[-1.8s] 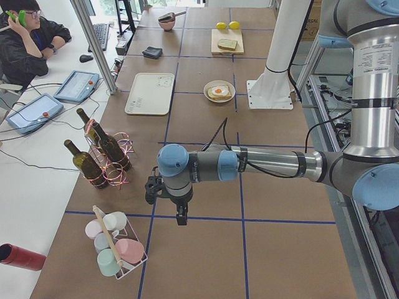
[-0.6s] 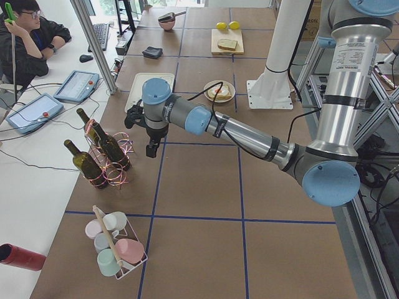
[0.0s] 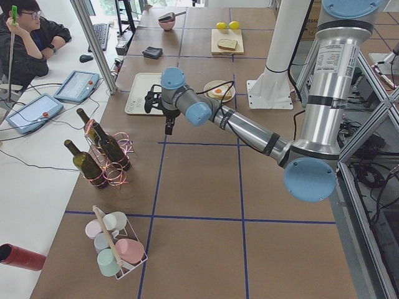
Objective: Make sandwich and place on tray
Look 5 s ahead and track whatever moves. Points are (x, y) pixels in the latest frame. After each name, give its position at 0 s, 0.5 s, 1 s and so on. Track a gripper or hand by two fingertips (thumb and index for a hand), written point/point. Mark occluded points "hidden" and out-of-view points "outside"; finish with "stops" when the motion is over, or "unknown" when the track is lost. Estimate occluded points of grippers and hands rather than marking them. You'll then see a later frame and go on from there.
hand (person's right) on the left: (17, 24)/(11, 19) (19, 23)/(13, 18) (19, 22)/(13, 16) (20, 22)/(11, 14) (21, 23)/(12, 14) (23, 23)/(14, 14) (25, 22)/(15, 14) stops
robot's left gripper: (170, 132)/(174, 115) (182, 113)/(183, 98) (187, 106)/(187, 91) stops
robot's right gripper: (196, 7)/(198, 3) (203, 18)/(204, 14) (211, 30)/(212, 26) (217, 37)/(219, 33) (225, 41)/(226, 37) (226, 41)/(227, 37) (226, 42)/(227, 38) (227, 42)/(228, 39) stops

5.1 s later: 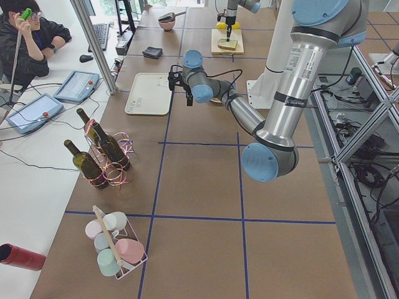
plain bread slice: (228, 44) (224, 46) (221, 48) (217, 60) (215, 77) (219, 87) (219, 89) hidden hidden hidden hidden
green-handled reacher stick: (16, 57) (15, 58) (15, 58) (10, 51) (5, 46) (5, 59) (3, 68) stops
hand (person's right) on the left: (27, 22)/(18, 15) (29, 22)/(21, 14) (31, 22)/(25, 14) (29, 29)/(24, 20) (23, 43)/(21, 37) (16, 57)/(18, 58) (12, 66)/(16, 68) (11, 67)/(15, 69) stops
hand (person's left) on the right: (42, 55)/(41, 59) (42, 55)/(41, 59) (42, 55)/(41, 59) (41, 55)/(40, 60) (36, 58)/(37, 63) (30, 61)/(33, 67) (17, 63)/(20, 69) (13, 65)/(17, 70) stops
robot's left gripper: (189, 105)/(189, 90) (189, 105)/(189, 90) (189, 105)/(189, 90) (189, 106)/(189, 91) (189, 106)/(188, 92) (189, 107)/(188, 92) (189, 107)/(189, 93) (199, 106)/(199, 93) (213, 105)/(212, 95) (218, 106)/(217, 99) (222, 105)/(221, 100)
robot's right gripper: (229, 42)/(229, 41) (228, 41)/(229, 41) (225, 41)/(225, 41) (214, 55)/(214, 55) (216, 76)/(216, 75) (218, 81)/(218, 81) (217, 81)/(217, 81) (212, 75)/(213, 72) (205, 63)/(208, 59) (204, 59)/(207, 54) (204, 58)/(207, 53)

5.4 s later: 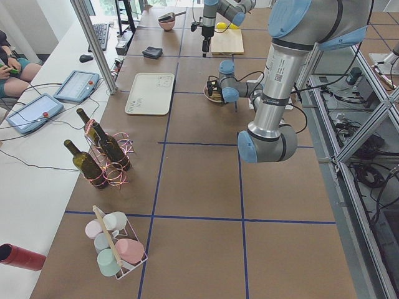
plain bread slice: (218, 89) (212, 86) (207, 83) (193, 81) (172, 81) (151, 82) (149, 84) (147, 85) (148, 86) stops
round white plate: (219, 92) (214, 88) (208, 85) (195, 83) (175, 84) (155, 85) (152, 87) stops
bread slice with fried egg: (219, 92) (214, 89) (208, 86) (195, 85) (174, 86) (153, 87) (151, 89) stops
robot's left gripper: (223, 104)/(223, 101) (223, 100)/(223, 99) (215, 95)/(215, 94) (205, 92)/(204, 91) (190, 88)/(190, 88) (169, 92)/(169, 92) (163, 96)/(162, 96) (164, 96)/(163, 95) (169, 97)/(165, 92) (180, 99)/(173, 86) (184, 103)/(181, 90)
robot's right gripper: (205, 57)/(207, 52) (205, 56)/(207, 52) (207, 48)/(208, 41) (207, 39)/(207, 32) (204, 30)/(202, 23) (201, 22)/(200, 16) (201, 22)/(200, 16) (200, 21)/(199, 15) (200, 20)/(199, 14) (198, 19)/(198, 13) (196, 15)/(196, 9)

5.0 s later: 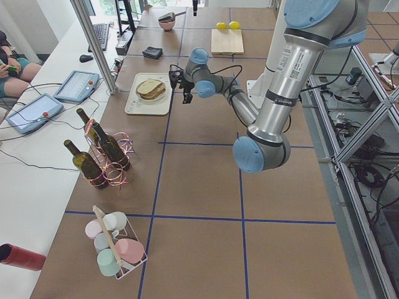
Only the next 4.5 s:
green-handled reacher stick: (3, 69) (3, 67) (2, 65) (2, 64) (2, 63) (1, 62) (1, 60) hidden hidden hidden
robot's left gripper: (184, 103)/(181, 89) (175, 119)/(177, 105) (159, 151)/(168, 137) (156, 197)/(167, 178) (172, 220)/(180, 199) stops
robot's right gripper: (196, 16)/(196, 9) (192, 9)/(193, 3) (194, 3)/outside (199, 1)/outside outside (201, 1)/outside (202, 2)/outside stops

